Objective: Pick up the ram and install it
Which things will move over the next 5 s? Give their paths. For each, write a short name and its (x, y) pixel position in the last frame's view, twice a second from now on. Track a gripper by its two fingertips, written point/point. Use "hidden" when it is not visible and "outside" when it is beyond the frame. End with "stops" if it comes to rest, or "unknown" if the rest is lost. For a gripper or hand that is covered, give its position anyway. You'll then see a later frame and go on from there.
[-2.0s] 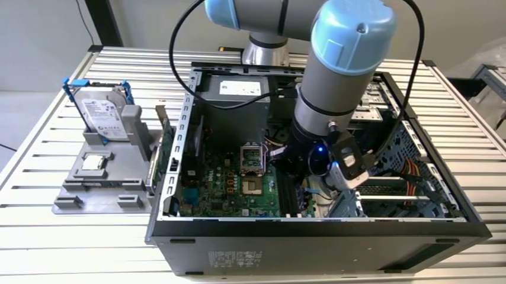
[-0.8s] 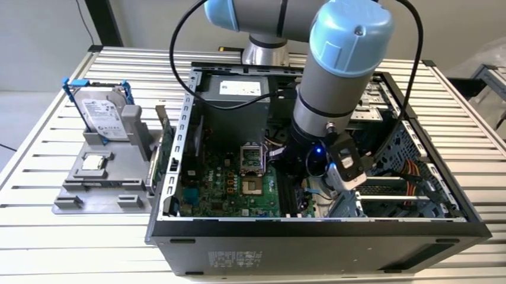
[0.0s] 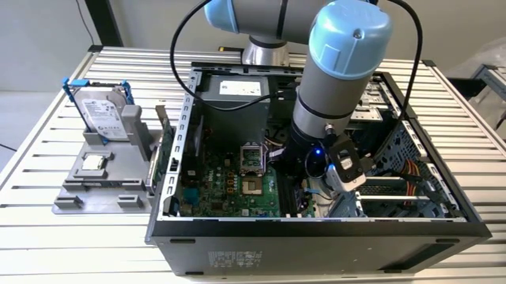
gripper: (296, 183)/(296, 183) (296, 183)/(296, 183) (296, 183)/(296, 183) (296, 183)/(296, 183) (296, 183)/(296, 183) (319, 180)/(275, 179) (319, 180)/(275, 179) (320, 178)/(276, 177) (322, 173)/(277, 172) stops

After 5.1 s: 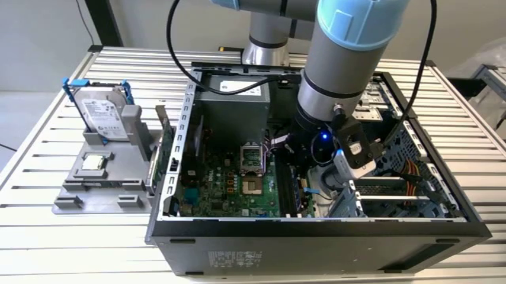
gripper: (323, 170)/(278, 169) (299, 173)/(299, 173) stops

